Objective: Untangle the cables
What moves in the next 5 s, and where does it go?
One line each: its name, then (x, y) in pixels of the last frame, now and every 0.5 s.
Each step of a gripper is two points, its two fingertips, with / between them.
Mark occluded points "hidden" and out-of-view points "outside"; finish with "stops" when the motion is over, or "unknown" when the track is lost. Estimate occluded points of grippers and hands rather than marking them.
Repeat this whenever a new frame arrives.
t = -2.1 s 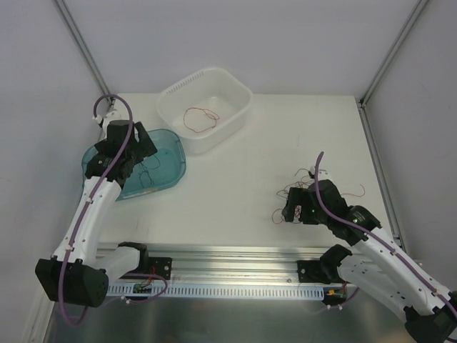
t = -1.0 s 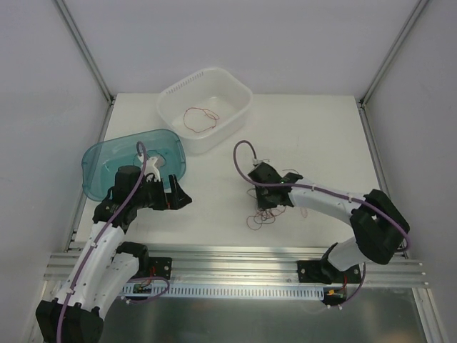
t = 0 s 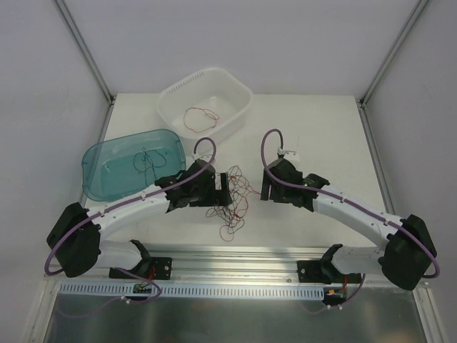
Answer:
tangle of red and black cables: (230, 202) (229, 202) (229, 202) (224, 199) (207, 194) (203, 197) (205, 199) (208, 199) (208, 199) (208, 199) (200, 199)
single red cable: (239, 194) (239, 194) (241, 196) (246, 203) (248, 207) (262, 204) (244, 205) (234, 213) (234, 212) (238, 212) (303, 174)
robot's left gripper: (208, 202)/(231, 201) (220, 207)/(224, 206) (222, 207)/(223, 207) (218, 199)/(218, 199) (199, 195)/(199, 195) (195, 201)/(195, 200) (201, 203)/(202, 202) (202, 202)/(203, 202) (202, 202)/(203, 202) (202, 202)/(202, 202) (193, 203)/(194, 203)
robot's right gripper: (264, 193)/(284, 195) (256, 192)/(272, 196) (257, 198)/(264, 201) (269, 205)/(269, 205) (313, 201)/(313, 201) (329, 200)/(329, 200) (288, 191)/(308, 193) (234, 203)/(252, 195) (227, 203)/(243, 195) (232, 210)/(235, 209) (324, 159)/(324, 159)

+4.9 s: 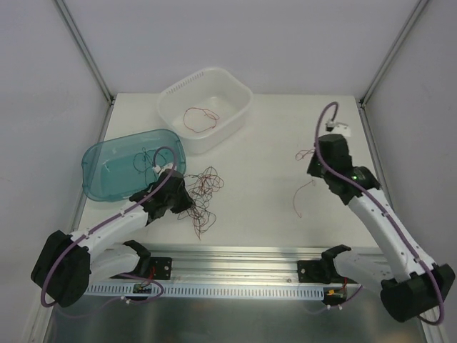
tangle of red and black cables: (200, 199) (204, 201) (212, 205) stops
single red cable: (305, 175) (293, 164) (261, 195) (251, 202) (244, 207) (241, 208) (240, 208) (246, 205) (261, 197) (265, 193) (252, 178)
robot's left gripper: (193, 203)/(194, 203) (197, 204)/(209, 200) (217, 196)/(235, 197) (226, 195)/(239, 196) (217, 196)/(232, 194) (219, 197)/(226, 193) (223, 196)/(226, 194) (215, 184)/(215, 184) (203, 171)/(203, 171) (201, 169)/(202, 169) (215, 142)/(215, 142)
robot's right gripper: (312, 164)/(312, 164) (307, 149)/(307, 149) (264, 182)/(264, 182) (242, 194)/(242, 194) (239, 197)/(239, 197) (236, 201)/(236, 201) (235, 201)/(235, 201) (248, 203)/(248, 203) (275, 200)/(275, 200) (301, 187)/(301, 187) (277, 191)/(296, 189)

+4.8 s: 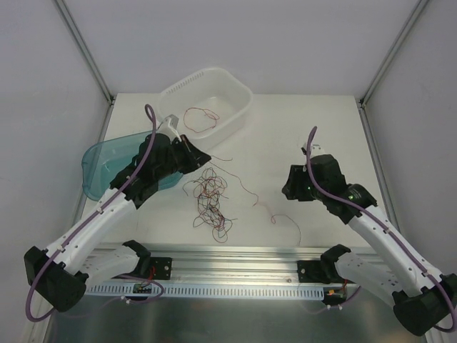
single red cable: (258, 199) (240, 139) (227, 90) (212, 65) (213, 94) (214, 112) stops
robot's left gripper: (209, 156)/(210, 156) (225, 103)/(225, 103) (196, 33)/(196, 33) outside (177, 40)/(178, 40) (184, 102)/(203, 94) (235, 113)/(251, 116) (240, 114)/(246, 115) (239, 113)/(245, 113) (241, 112)/(242, 113) (238, 113)/(238, 113)
robot's right gripper: (284, 190)/(294, 189) (282, 201)/(305, 197) (289, 213)/(311, 208) (288, 215)/(309, 210) (286, 217)/(307, 213) (285, 217)/(307, 212) (284, 214)/(305, 210) stops

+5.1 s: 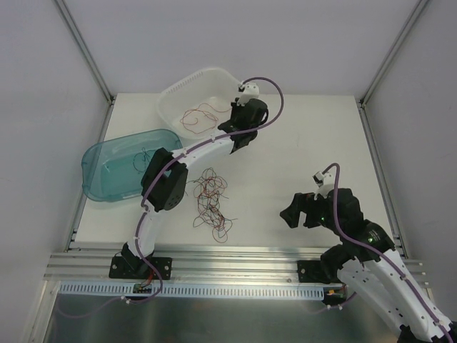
tangle of red and black cables: (211, 203) (211, 203) (211, 203) (211, 203) (211, 203) (211, 203) (211, 203) (211, 203) (211, 203) (213, 204) (219, 206)
robot's left gripper: (236, 113)/(236, 113) (237, 119)/(249, 119) (239, 127)/(251, 126) (238, 119)/(249, 116) (243, 116)/(243, 116) (245, 117)/(246, 116) (208, 100)/(214, 97) (191, 121)/(213, 110) (185, 187)/(206, 183) (177, 213)/(195, 208) (188, 210)/(203, 206)
robot's right gripper: (281, 213)/(302, 209) (279, 210)/(300, 206) (280, 209)/(300, 205) (280, 209)/(301, 205) (280, 209)/(301, 205) (280, 210)/(301, 206) (280, 211)/(300, 207) (269, 218)/(289, 213) (228, 213)/(246, 205) (217, 213)/(222, 210) (230, 214)/(230, 214)

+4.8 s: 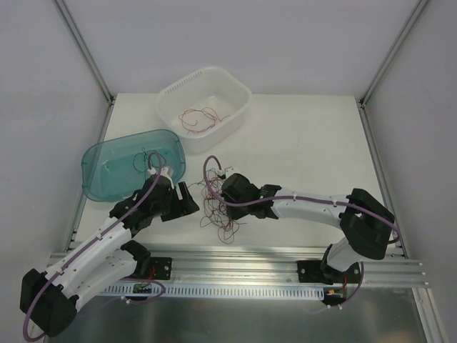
tangle of red and black cables: (218, 205) (223, 209) (223, 209) (223, 209) (239, 202) (261, 195) (281, 186) (270, 180) (262, 198) stops
robot's left gripper: (182, 212)/(198, 208) (198, 202)/(212, 199) (203, 198)/(213, 194) (207, 199)/(212, 196) (201, 192)/(202, 192) (170, 185)/(171, 185) (161, 199)/(161, 199) (150, 204)/(151, 204) (184, 221)/(204, 219) (225, 184)/(244, 188) (264, 179)/(275, 188)
robot's right gripper: (228, 213)/(228, 213) (232, 217)/(232, 217) (232, 217)/(232, 217) (231, 217)/(231, 217) (244, 208)/(244, 208) (304, 183)/(304, 183) (322, 170)/(322, 170) (317, 154)/(318, 155) (292, 195)/(308, 197) (282, 195)/(297, 198) (289, 200)/(306, 208)

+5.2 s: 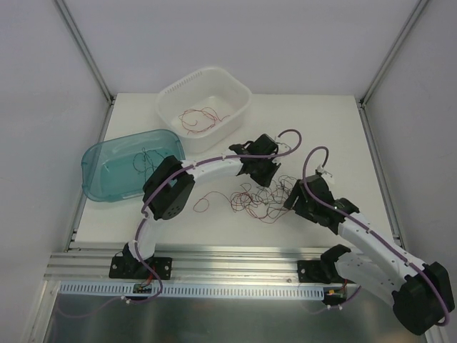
tangle of red and black cables: (262, 199) (246, 198) (230, 194) (233, 198) (236, 200) (244, 202) (248, 204) (248, 204) (247, 202) (245, 197) (240, 202)
robot's left gripper: (268, 185)/(270, 186) (255, 175)/(256, 175) (232, 174)/(232, 174) (234, 180)/(235, 180) (236, 183)/(237, 183) (222, 187)/(232, 187) (237, 196)/(249, 196) (246, 197)/(247, 197) (227, 180)/(228, 179) (210, 180)/(211, 180) (217, 190)/(218, 191)
robot's right gripper: (286, 203)/(302, 211) (286, 206)/(289, 208) (295, 199)/(296, 200) (249, 191)/(262, 193) (247, 193)/(251, 193) (262, 191)/(262, 191) (263, 194)/(263, 194) (262, 195)/(262, 195) (272, 188)/(272, 188) (299, 194)/(304, 197) (264, 188)/(278, 186)

